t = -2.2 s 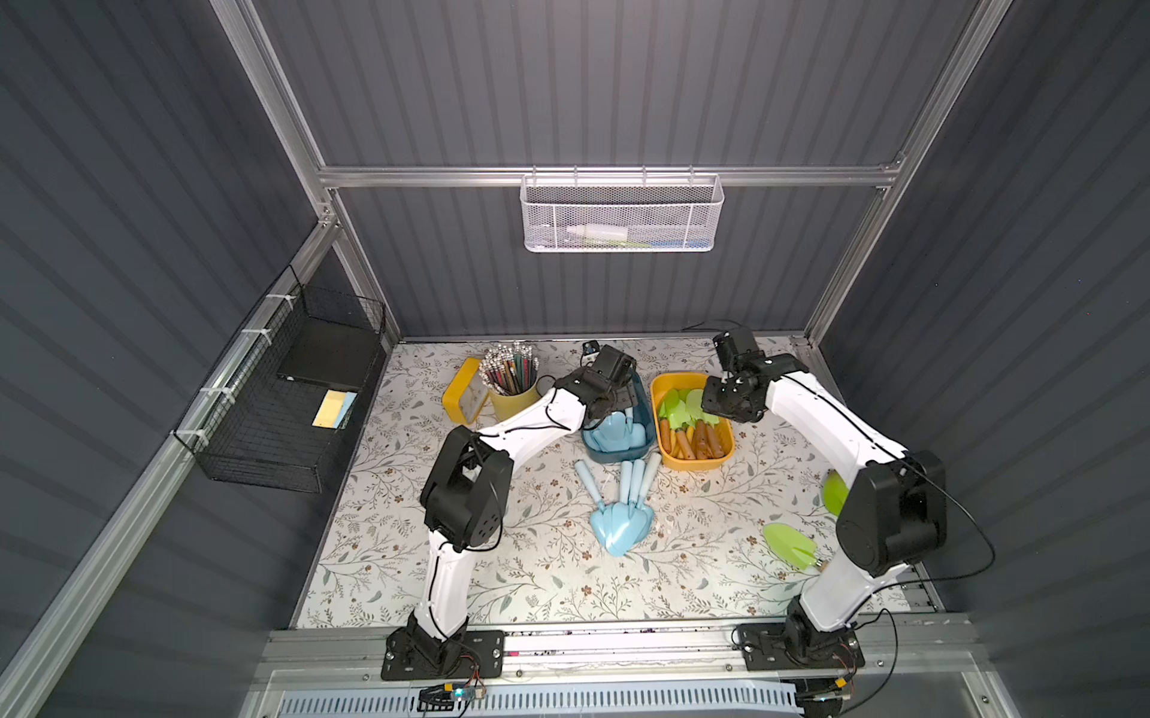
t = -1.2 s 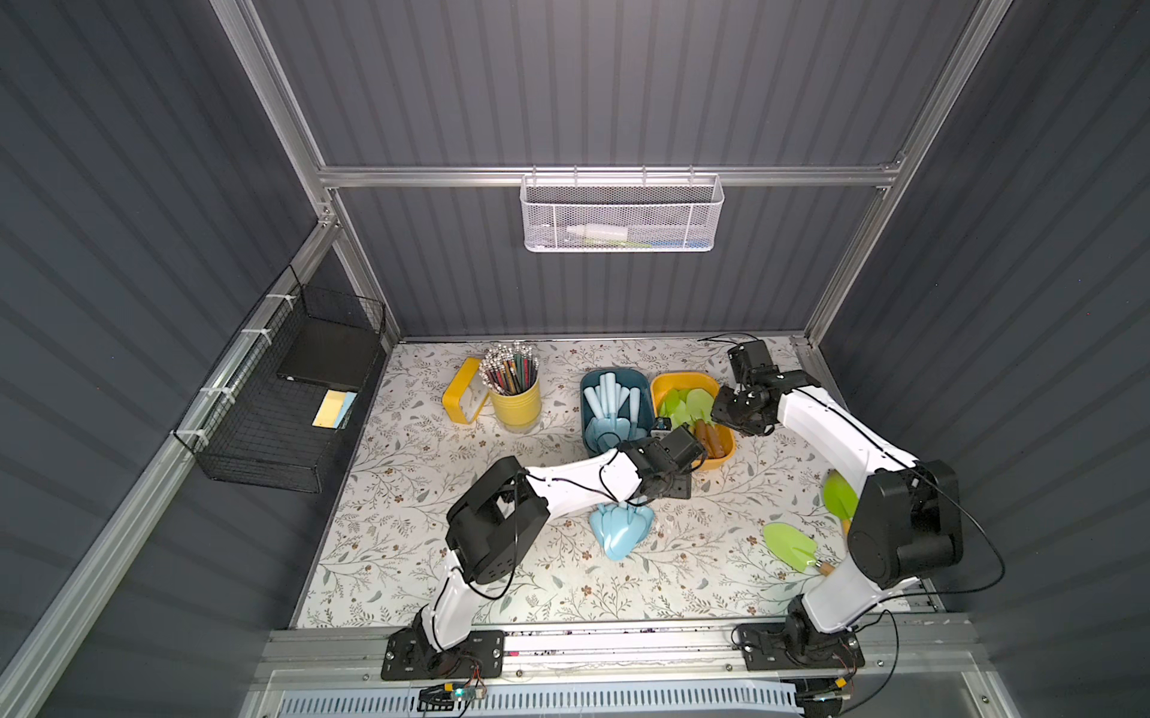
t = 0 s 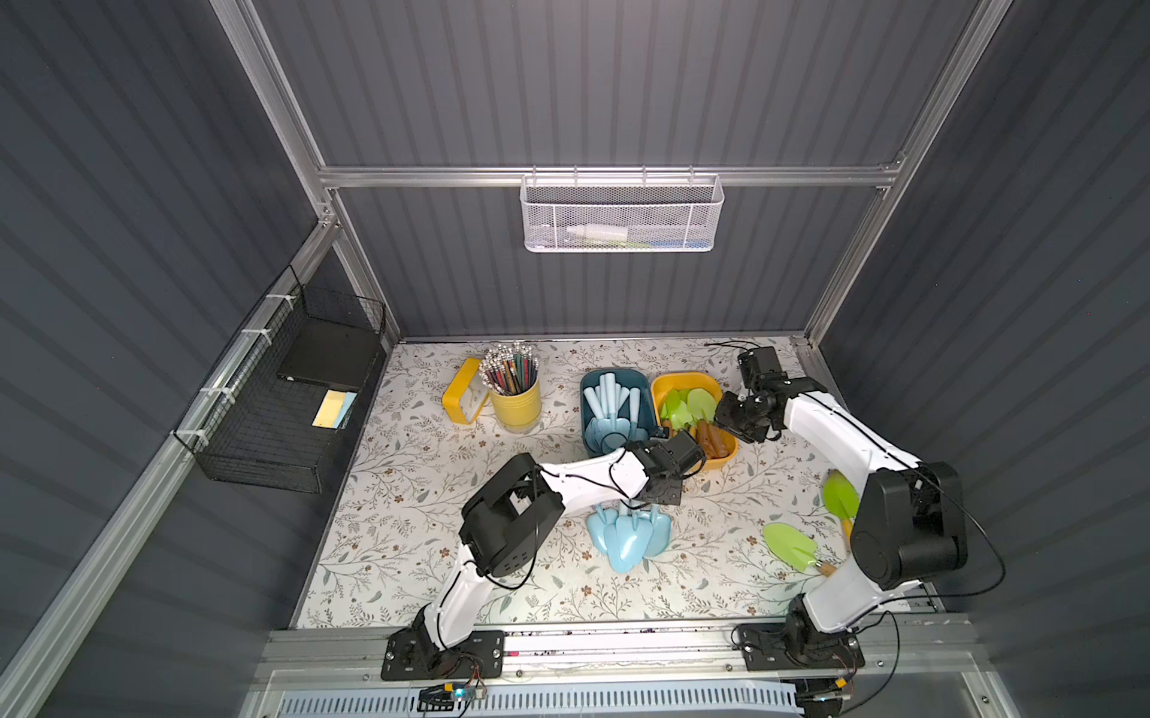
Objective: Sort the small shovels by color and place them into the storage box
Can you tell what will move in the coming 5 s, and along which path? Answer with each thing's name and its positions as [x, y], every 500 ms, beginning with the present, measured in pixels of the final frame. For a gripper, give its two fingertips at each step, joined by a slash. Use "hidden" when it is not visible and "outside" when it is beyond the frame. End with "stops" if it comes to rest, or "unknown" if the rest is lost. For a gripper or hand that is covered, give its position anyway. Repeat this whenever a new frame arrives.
light blue shovel: [652, 513] [672, 474] [628, 423] [622, 399] [636, 403] [639, 415] [637, 421] stops
green shovel with yellow handle: [845, 515] [845, 515] [845, 515] [845, 515] [845, 515] [845, 515] [845, 515] [845, 515] [843, 515] [830, 515] [810, 513]
robot's left gripper: [656, 490]/[662, 491] [672, 437]/[681, 437] [596, 365]/[604, 364] [616, 367]/[623, 367] [642, 370]/[649, 369] [640, 387]/[647, 386] [627, 395]/[650, 391] [637, 372]/[667, 367] stops
robot's right gripper: [714, 422]/[728, 430] [710, 422]/[724, 430] [711, 418]/[725, 426] [712, 419]/[726, 427] [715, 423]/[729, 431] [718, 427]/[731, 435] [724, 428]/[738, 436] [810, 453]/[824, 469] [851, 517]/[863, 535] [826, 516]/[836, 534] [808, 512]/[812, 517]

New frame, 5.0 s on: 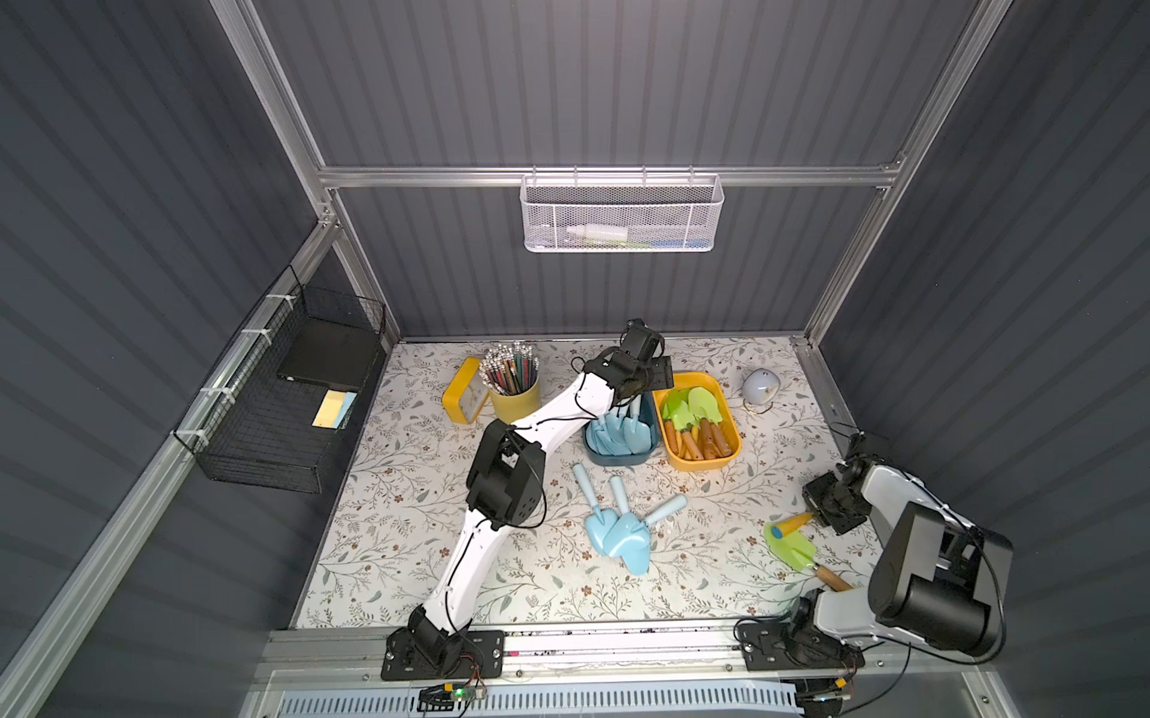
green shovel with yellow handle: [810, 513] [791, 499] [782, 505] [774, 493] [746, 435] [694, 407] [704, 407] [709, 406] [706, 406] [702, 406] [701, 416]
robot's left gripper: [643, 376]/[672, 372] [645, 374]/[674, 370] [642, 379]/[673, 375] [642, 381]/[672, 376] [638, 389]/[668, 384] [627, 391]/[658, 385] [632, 410]/[668, 407] [661, 456]/[696, 462] [657, 460]/[693, 470] [652, 390]/[691, 389] [647, 388]/[684, 384]
robot's right gripper: [808, 512]/[812, 517] [788, 498]/[792, 503] [766, 502]/[779, 514] [762, 513]/[767, 518] [736, 431]/[743, 435] [689, 427]/[697, 429] [696, 414]/[714, 417] [706, 398]/[724, 403] [709, 412]/[726, 418] [696, 403]/[705, 407] [700, 424]/[709, 428]

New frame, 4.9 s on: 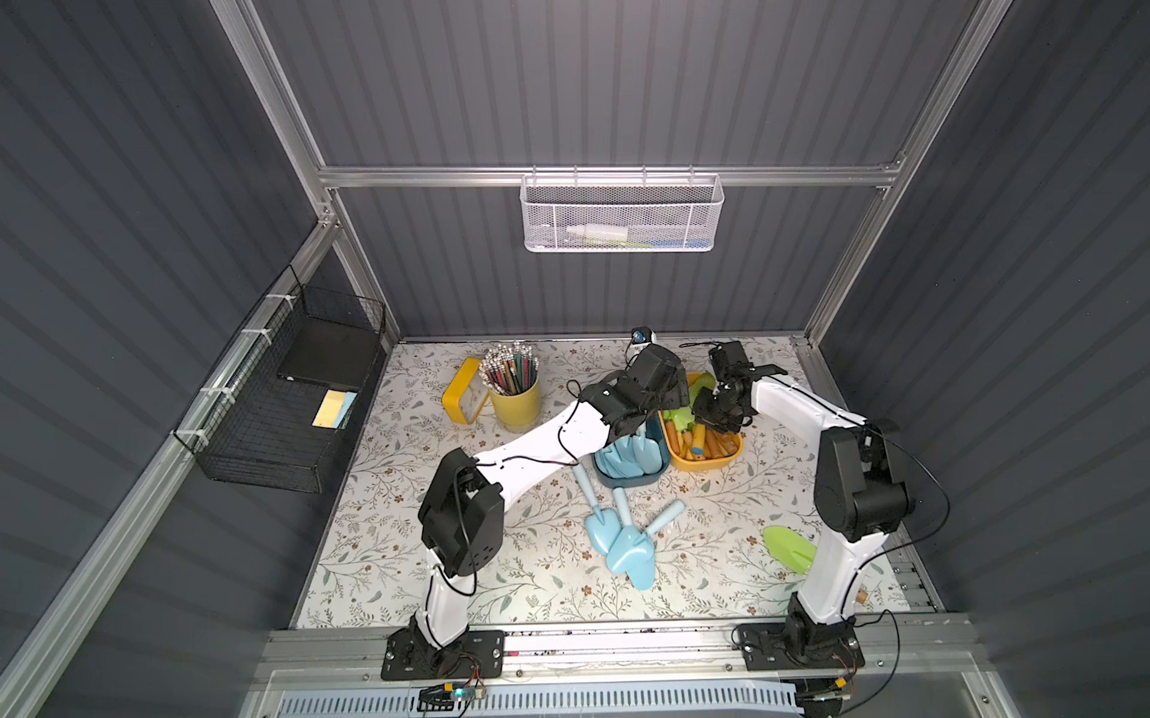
light blue shovel: [643, 537] [643, 537] [643, 537] [643, 537] [640, 540] [677, 500] [670, 434] [660, 391] stops
robot's left gripper: [646, 384]/[683, 380] [650, 397]/[688, 398] [661, 460]/[694, 477] [645, 507]/[672, 527] [647, 524]/[665, 538] [687, 491]/[693, 496] [657, 389]/[664, 391] [676, 383]/[681, 385] [668, 373]/[673, 375] stops
robot's right gripper: [697, 421]/[705, 425] [700, 422]/[716, 429] [730, 379]/[745, 389] [739, 397]/[754, 407] [736, 407]/[750, 417] [725, 409]/[738, 419] [708, 373]/[717, 383] [688, 358]/[694, 368] [672, 357]/[679, 365] [669, 356]/[677, 364] [668, 350]/[677, 356]

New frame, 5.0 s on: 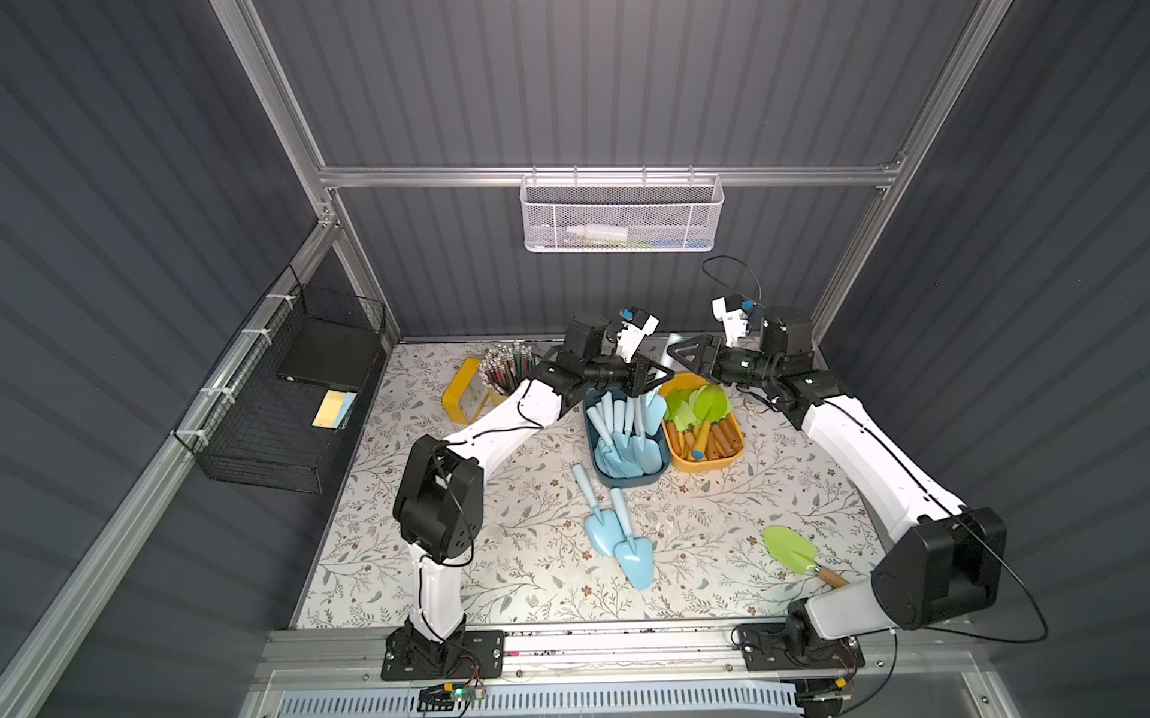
light blue shovel: [659, 391] [657, 391] [648, 414] [642, 435] stops
robot's left gripper: [669, 373]/[674, 375] [669, 375]/[673, 377] [605, 340]/[643, 339] [555, 334]/[595, 321] [555, 338]/[598, 325] [579, 350]/[617, 341] [663, 399]/[665, 399] [651, 399]/[651, 399] [649, 406]/[649, 407] [660, 355]/[662, 355] [647, 343]/[649, 343]
robot's right gripper: [668, 350]/[677, 356] [655, 360]/[660, 362] [651, 341]/[660, 345] [638, 398]/[648, 399] [631, 405]/[650, 405] [704, 391]/[725, 398] [761, 432]/[779, 445] [777, 447]/[795, 461] [799, 469]/[819, 488] [799, 516]/[808, 546] [808, 548]/[812, 577]

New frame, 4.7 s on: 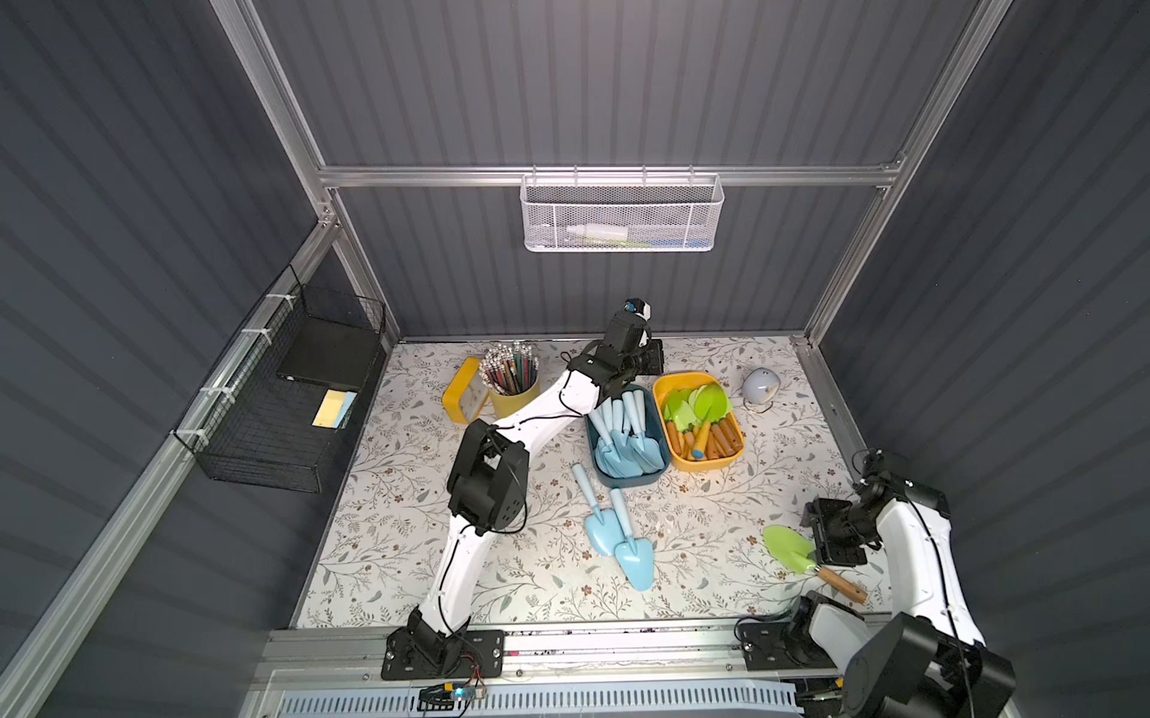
green shovel with wooden handle: [810, 562] [810, 562] [802, 558] [775, 513] [754, 472] [753, 472] [755, 484] [757, 504] [752, 512] [749, 526] [747, 527]
robot's left gripper: [657, 350]/[658, 350] [638, 339]/[640, 339] [613, 333]/[614, 333] [614, 333]/[615, 333] [612, 337]/[615, 337] [612, 336]/[615, 335] [613, 339]/[616, 338] [640, 341]/[643, 341] [654, 353]/[657, 353] [658, 368]/[661, 367] [660, 375]/[663, 375]
robot's right gripper: [803, 527]/[808, 557] [820, 555]/[826, 583] [806, 554]/[809, 578] [759, 507]/[769, 528] [746, 477]/[762, 497] [759, 431]/[775, 449] [758, 456]/[773, 471] [761, 496]/[780, 514] [757, 516]/[778, 534] [751, 533]/[775, 549] [743, 544]/[769, 558]

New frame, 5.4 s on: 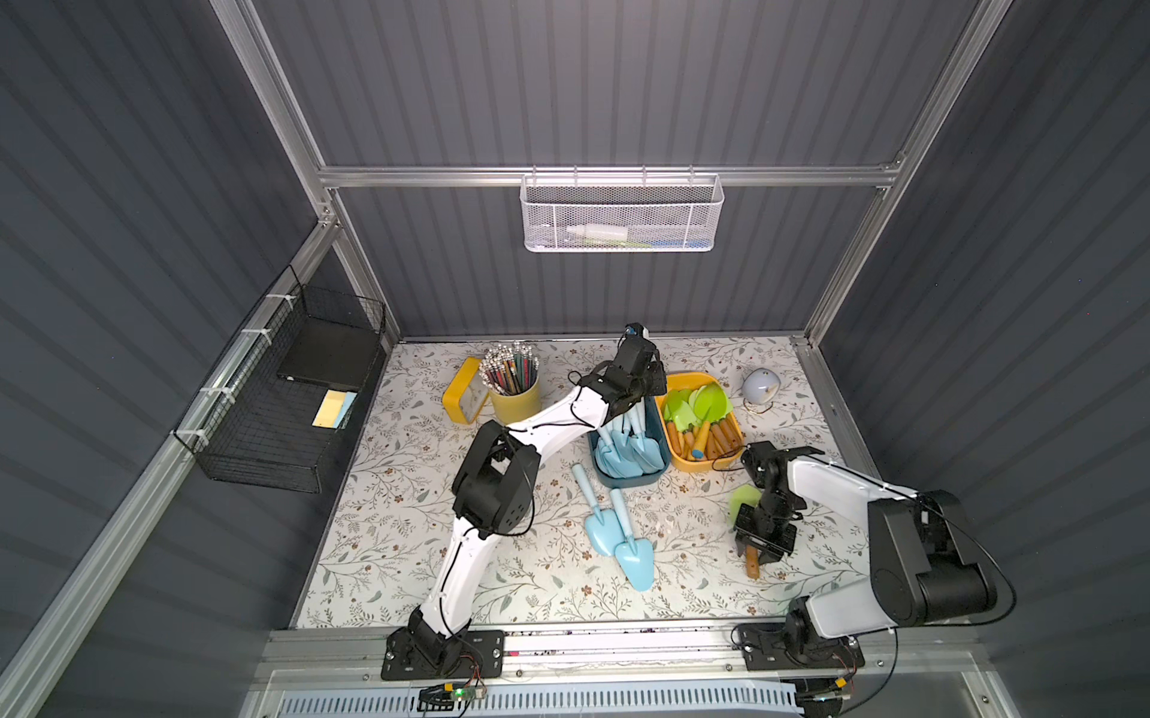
light blue shovel: [598, 512] [598, 512] [598, 512] [598, 512] [598, 512] [598, 512] [598, 512] [598, 512] [598, 512] [591, 508] [618, 411]
green shovel with wooden handle: [747, 530] [764, 486] [722, 411] [718, 414] stops
robot's left gripper: [657, 374]/[660, 374] [654, 368]/[656, 368] [630, 376]/[634, 375] [612, 381]/[634, 377] [612, 409]/[637, 406] [632, 479]/[659, 478] [627, 511]/[654, 506] [572, 511]/[594, 495] [573, 501]/[593, 492] [576, 491]/[581, 490] [609, 379]/[616, 377]
robot's right gripper: [741, 556]/[758, 564] [753, 512]/[764, 518] [722, 427]/[732, 430] [716, 438]/[730, 438] [719, 402]/[739, 405] [718, 407]/[737, 412] [713, 417]/[732, 422] [705, 419]/[722, 425] [706, 419]/[724, 424] [712, 429]/[730, 435] [710, 428]/[727, 435]

